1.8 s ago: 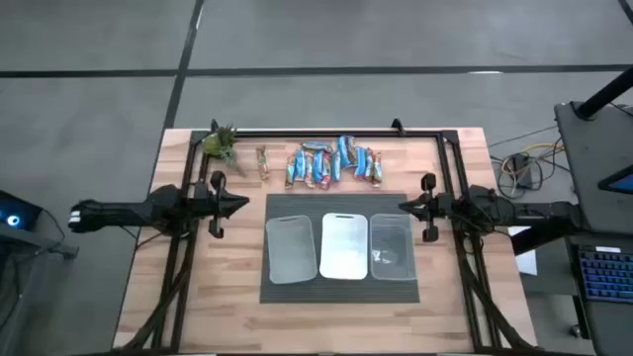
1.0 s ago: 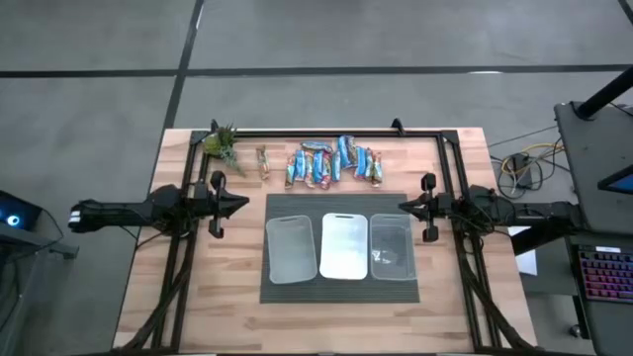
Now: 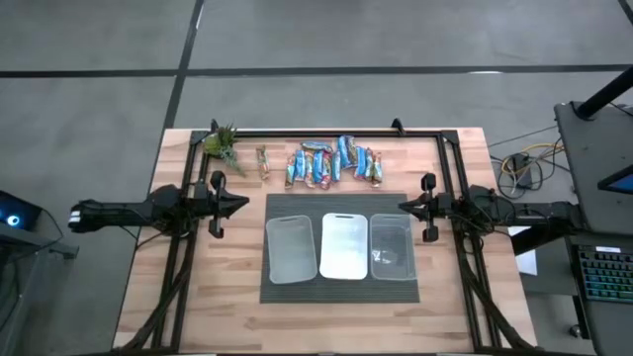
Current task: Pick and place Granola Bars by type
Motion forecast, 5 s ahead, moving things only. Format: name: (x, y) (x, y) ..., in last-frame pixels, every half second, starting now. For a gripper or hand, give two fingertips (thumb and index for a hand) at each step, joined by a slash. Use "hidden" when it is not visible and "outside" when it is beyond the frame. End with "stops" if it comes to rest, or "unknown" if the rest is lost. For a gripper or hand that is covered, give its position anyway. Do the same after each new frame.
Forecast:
robot's left gripper: (253, 203)/(253, 203) (253, 203)/(253, 203) (253, 203)/(253, 203) (253, 203)/(253, 203) (253, 203)/(253, 203) (238, 189)/(238, 189) (232, 182)/(232, 182) (230, 162)/(230, 162) (252, 147)/(252, 147) (280, 150)/(280, 150) (287, 149)/(287, 149)
robot's right gripper: (398, 206)/(398, 206) (398, 206)/(398, 206) (398, 206)/(398, 206) (398, 205)/(398, 205) (409, 196)/(409, 196) (427, 186)/(427, 186) (439, 177)/(439, 177) (437, 154)/(437, 154) (427, 140)/(427, 140) (416, 137)/(416, 137) (397, 147)/(397, 147)

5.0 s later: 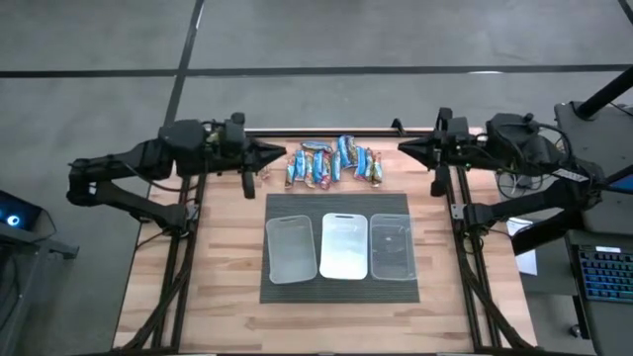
robot's left gripper: (287, 149)/(287, 149) (282, 123)/(282, 123) (289, 120)/(289, 120) (291, 130)/(291, 130) (290, 128)/(290, 128) (287, 124)/(288, 124) (291, 124)/(291, 124) (299, 125)/(299, 125) (308, 131)/(308, 131) (304, 123)/(304, 123) (309, 114)/(309, 114)
robot's right gripper: (397, 147)/(397, 147) (392, 124)/(392, 124) (379, 119)/(379, 119) (363, 126)/(363, 126) (362, 127)/(362, 127) (363, 130)/(363, 130) (363, 132)/(363, 132) stops

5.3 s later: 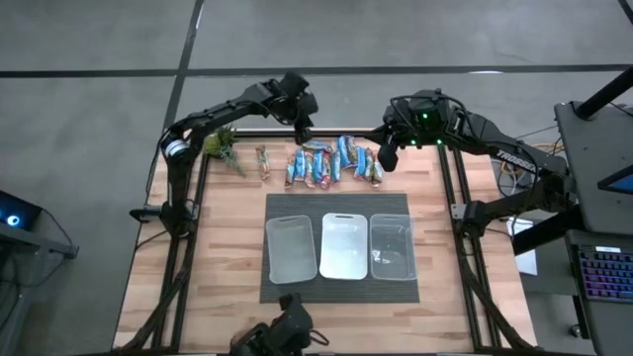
hand on the left: (263, 341)/(255, 329) (269, 334)/(261, 322) (270, 334)/(262, 322) (268, 335)/(260, 323) (271, 331)/(265, 320) (274, 329)/(270, 318) stops
robot's left gripper: (312, 125)/(312, 125) (311, 133)/(311, 133) (310, 131)/(311, 138) (307, 131)/(308, 142) (307, 136)/(308, 147) (308, 136)/(309, 147) (309, 136)/(308, 147) (309, 138)/(308, 149) stops

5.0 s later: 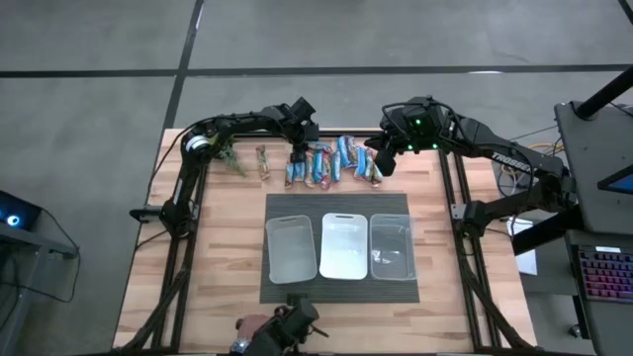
blue wrapped granola bar: (316, 146) (316, 144) (318, 135) (317, 140) (311, 163) (304, 189) (298, 181) (295, 195) (294, 210) (293, 222) (290, 227)
robot's left gripper: (308, 143)/(307, 147) (309, 140)/(309, 143) (310, 135)/(310, 137) (310, 134)/(310, 137) (297, 166)/(297, 170) (290, 189)/(290, 193) (284, 183)/(284, 185) (277, 195)/(277, 197) (280, 215)/(280, 217) (276, 224)/(276, 226) (276, 232)/(276, 234)

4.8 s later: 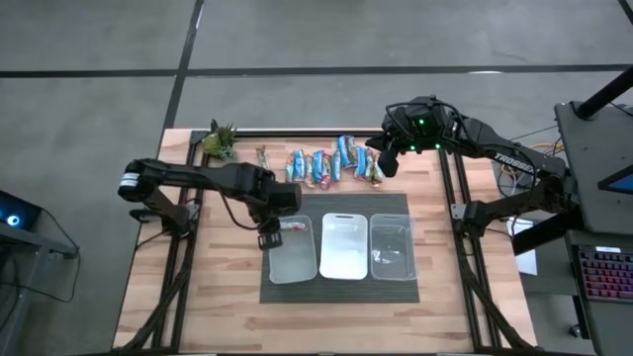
blue wrapped granola bar: (290, 226) (291, 229) (292, 231) (293, 232) (293, 235) (293, 241) stops
robot's left gripper: (274, 228)/(274, 230) (280, 235)/(280, 237) (282, 235)/(283, 237) (282, 236)/(283, 238) (284, 235)/(284, 237) (283, 232)/(285, 239) (292, 234)/(293, 235) (292, 232)/(292, 232) (304, 210)/(304, 210) (292, 172)/(292, 172) (279, 158)/(279, 158)

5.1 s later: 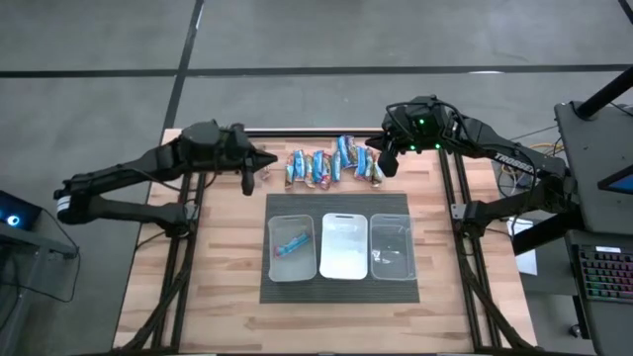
robot's right gripper: (366, 143)/(366, 143) (366, 142)/(366, 142) (368, 137)/(373, 134) (367, 123)/(376, 119) (371, 120)/(382, 118) (366, 126)/(376, 124) (373, 125)/(384, 123) (376, 137)/(387, 135) (375, 143)/(385, 141) (369, 135)/(379, 133) (370, 123)/(380, 120)

